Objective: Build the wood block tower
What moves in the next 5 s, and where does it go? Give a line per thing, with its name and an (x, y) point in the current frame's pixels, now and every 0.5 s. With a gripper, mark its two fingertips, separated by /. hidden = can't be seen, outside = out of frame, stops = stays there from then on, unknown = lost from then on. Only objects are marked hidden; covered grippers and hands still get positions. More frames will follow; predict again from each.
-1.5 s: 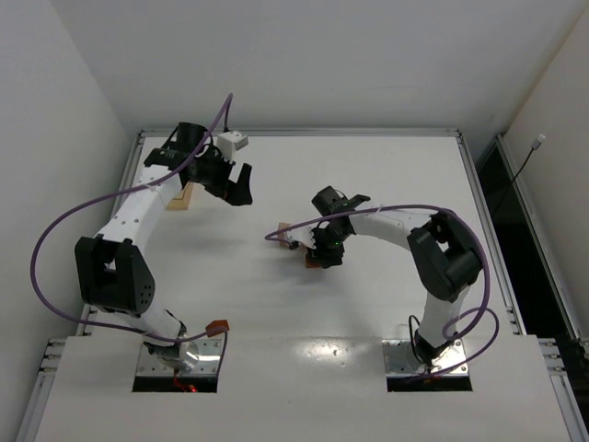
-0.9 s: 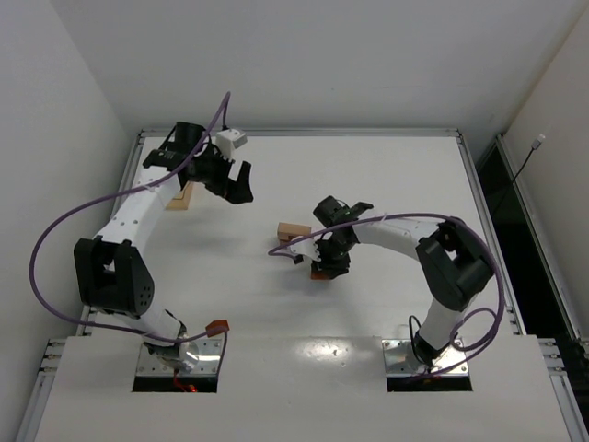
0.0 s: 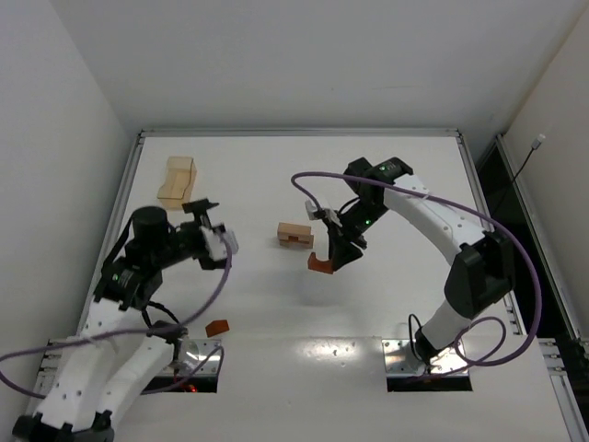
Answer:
reddish-brown arch block: (320, 264) (305, 258) (290, 252) (276, 247) (265, 243) (258, 242) (255, 244) (252, 246) (251, 246) (253, 237) (278, 187)
robot's left gripper: (221, 206)/(233, 243) (237, 256)/(237, 279) (252, 270)/(252, 282) (249, 247)/(252, 260) (244, 239)/(250, 252) (245, 239)/(251, 251) (247, 241)/(251, 251) (248, 243)/(250, 248) (247, 244)/(249, 248) (245, 233)/(246, 239) (272, 180)/(272, 190)
robot's right gripper: (332, 268)/(330, 262) (318, 250)/(316, 246) (309, 250)/(307, 249) (287, 250)/(286, 250) (277, 246)/(276, 246) (271, 245)/(270, 245) (268, 246)/(266, 247) (263, 249)/(262, 250) (261, 247)/(259, 249) (291, 203)/(288, 203) (336, 176)/(335, 174)

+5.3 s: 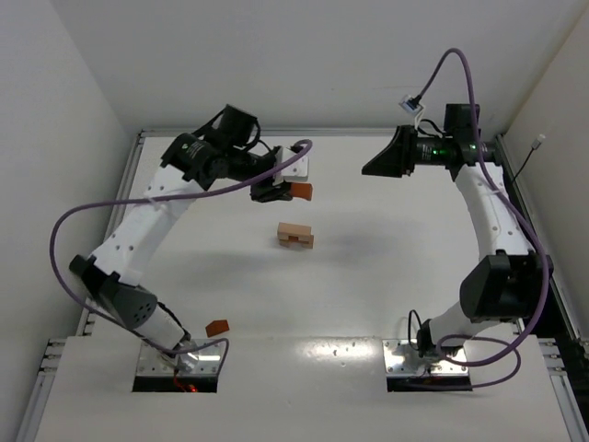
reddish-brown arch block: (298, 191) (295, 214) (295, 227) (300, 217) (298, 223) (296, 224) stops
robot's left gripper: (293, 188)/(293, 197) (290, 212)/(289, 219) (292, 226)/(291, 233) (297, 214)/(297, 221) (293, 224)/(293, 230) (292, 222)/(292, 229) (293, 220)/(292, 227) (292, 222)/(292, 229) (291, 222)/(291, 229) (290, 216)/(290, 230) (276, 205)/(278, 223)
robot's right gripper: (362, 172)/(362, 170) (382, 173)/(383, 171) (387, 178)/(391, 175) (387, 178)/(392, 175) (387, 178)/(392, 175) (387, 178)/(392, 175) (386, 177)/(391, 174) (386, 176)/(391, 174) (386, 176)/(391, 174) (386, 176)/(390, 174) (394, 183)/(405, 175)

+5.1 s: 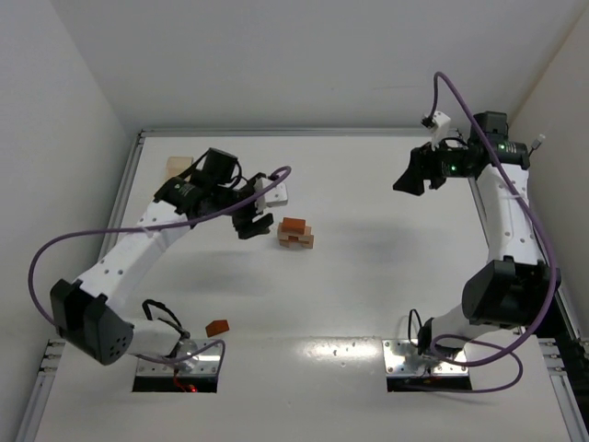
reddish-brown triangular block: (217, 328) (217, 328) (217, 328) (217, 328) (217, 328) (217, 328) (217, 328) (217, 328) (217, 329) (239, 289) (266, 198)
robot's left gripper: (267, 210)/(270, 230) (220, 241)/(230, 267) (154, 214)/(190, 222) (116, 186)/(157, 184) (122, 193)/(163, 190) (126, 195)/(166, 193) (128, 201)/(168, 201) (129, 206)/(168, 205) (130, 208)/(169, 207) (135, 205)/(173, 205) (150, 196)/(185, 196)
robot's right gripper: (394, 186)/(406, 177) (367, 217)/(372, 197) (300, 258)/(297, 236) (247, 283)/(245, 272) (226, 318)/(222, 307) (222, 335)/(216, 318) (217, 337)/(211, 319) (216, 340)/(210, 323) (213, 332)/(213, 329) (238, 307)/(237, 301) (264, 201)/(263, 194)

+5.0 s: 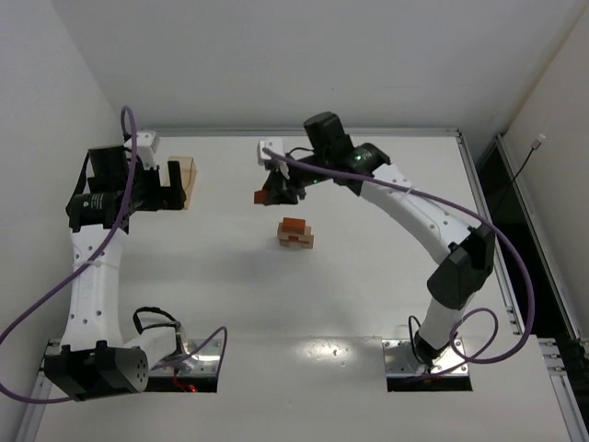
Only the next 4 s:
reddish-brown triangular block: (266, 196) (290, 213) (294, 221) stops
robot's left gripper: (150, 196)/(185, 196) (160, 191)/(193, 192) (164, 193)/(196, 194) (165, 194)/(197, 195) (166, 193)/(197, 194) (166, 195)/(198, 195) (167, 195)/(198, 195) (172, 198)/(202, 199) (203, 212)/(230, 221)
robot's right gripper: (264, 201)/(264, 194) (288, 214)/(287, 208) (292, 228)/(291, 223) (290, 222)/(290, 218) (291, 220)/(291, 215) (290, 220)/(291, 215) (293, 231)/(293, 219) (301, 233)/(302, 211) (377, 219)/(394, 199)

